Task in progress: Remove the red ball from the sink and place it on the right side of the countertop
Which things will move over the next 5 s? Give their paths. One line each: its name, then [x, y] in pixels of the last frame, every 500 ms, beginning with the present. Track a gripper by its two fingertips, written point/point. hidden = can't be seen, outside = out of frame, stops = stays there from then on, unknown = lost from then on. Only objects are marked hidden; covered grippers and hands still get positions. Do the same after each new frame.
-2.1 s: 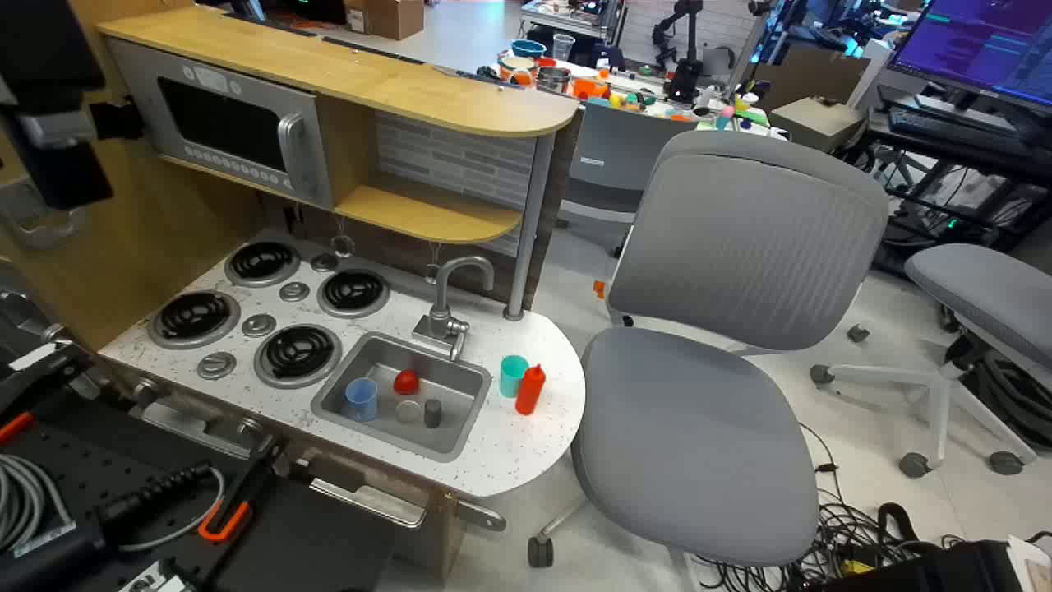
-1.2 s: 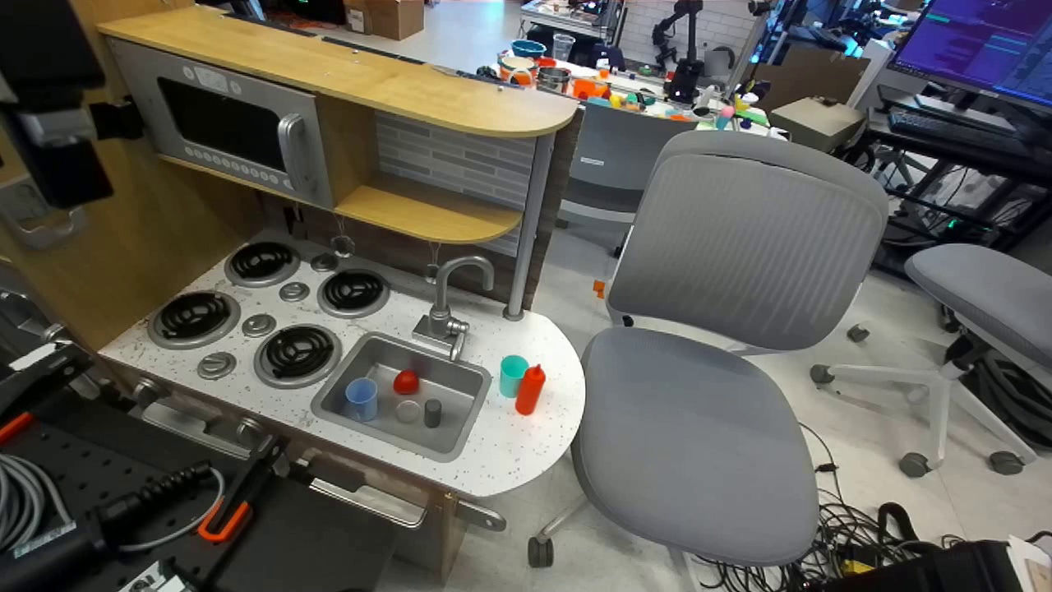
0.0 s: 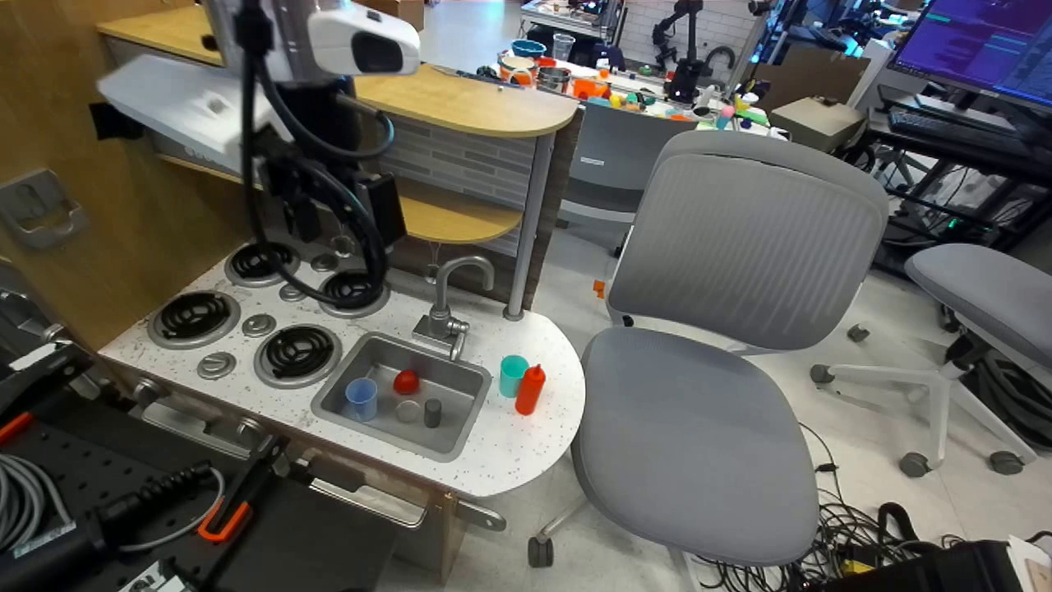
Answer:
gripper: [382, 272]/[321, 241] [428, 300]/[378, 275] [441, 321]/[393, 299] [438, 349]/[392, 330] [425, 362]/[380, 345] [426, 364]/[382, 348] [426, 373]/[384, 357] [433, 381]/[392, 365] [432, 389]/[392, 374] [434, 394]/[395, 379] [426, 397]/[399, 387]

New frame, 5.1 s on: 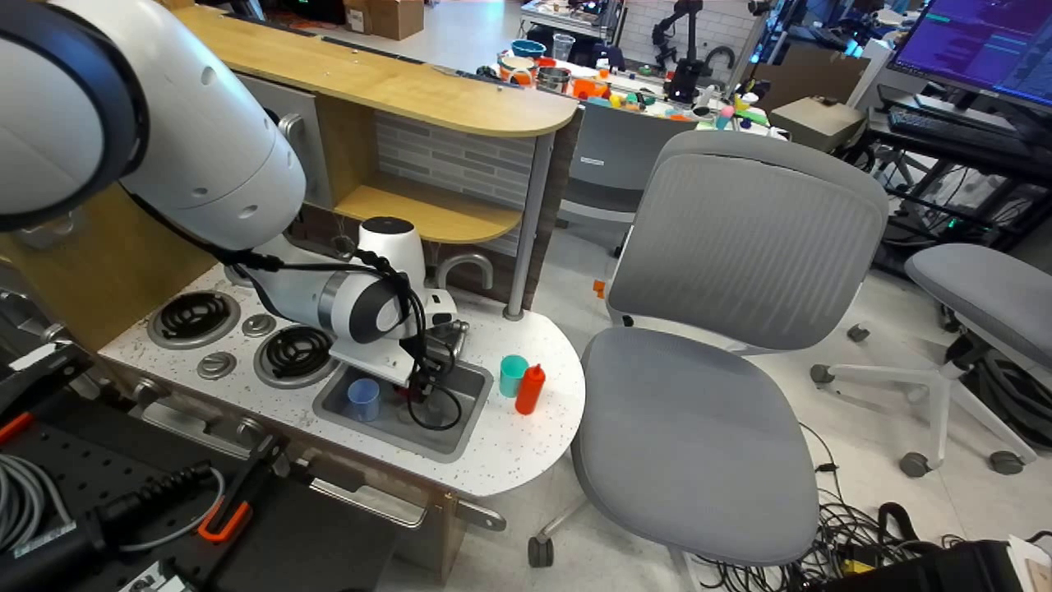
red ball: [406, 383] [408, 384] [408, 365] [405, 359] [435, 382] [468, 408] [485, 437] [491, 442] [497, 442] stops
gripper: [424, 397]/[401, 388] [425, 396]/[404, 389] [418, 376]/[397, 368] [419, 371]/[396, 362] [452, 389]/[431, 376] [483, 423]/[463, 407] [497, 457]/[477, 438] [505, 464]/[485, 447] [508, 457]/[488, 440] [517, 443]/[479, 414] [504, 425]/[469, 390]

